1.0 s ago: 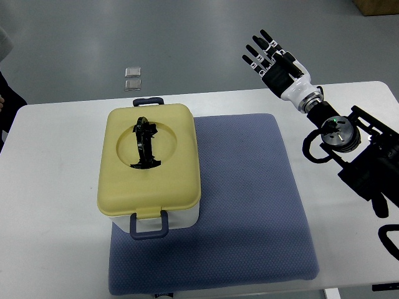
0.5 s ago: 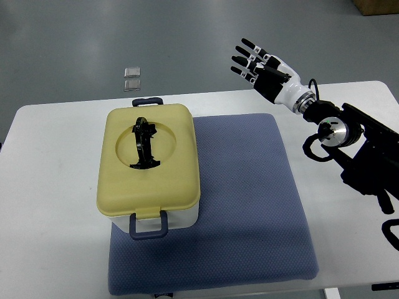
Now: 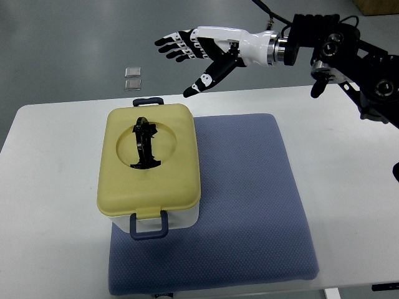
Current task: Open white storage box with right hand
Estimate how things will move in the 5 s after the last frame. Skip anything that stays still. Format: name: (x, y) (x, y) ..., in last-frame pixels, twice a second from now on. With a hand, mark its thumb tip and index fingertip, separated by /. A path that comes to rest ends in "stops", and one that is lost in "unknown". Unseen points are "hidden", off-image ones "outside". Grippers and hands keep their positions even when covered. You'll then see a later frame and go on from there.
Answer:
yellow lid with black handle: (150, 158) (150, 158) (150, 158) (150, 158) (150, 159) (143, 156) (141, 159) (162, 115) (196, 75) (260, 70) (276, 115)
white and black robot hand: (185, 95)/(156, 43) (147, 121)/(99, 71) (150, 143)/(100, 100) (156, 148)/(111, 106) (152, 167)/(104, 128) (145, 159)/(111, 134) (138, 144)/(121, 138) (165, 94)/(149, 82) (205, 50)/(188, 34) (272, 46)/(256, 34) (284, 99)/(272, 89)

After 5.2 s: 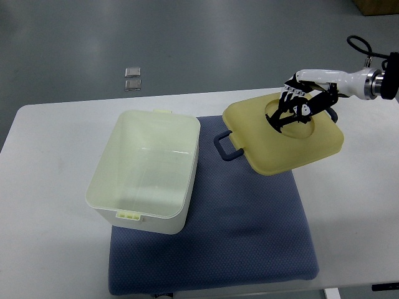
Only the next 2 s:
yellow lid with black handle: (282, 133) (271, 152) (260, 167) (251, 176) (241, 185)
white and black robot hand: (289, 120)/(278, 111) (274, 137)/(262, 131) (264, 150)/(249, 140) (263, 157)/(243, 133) (262, 164)/(236, 126)

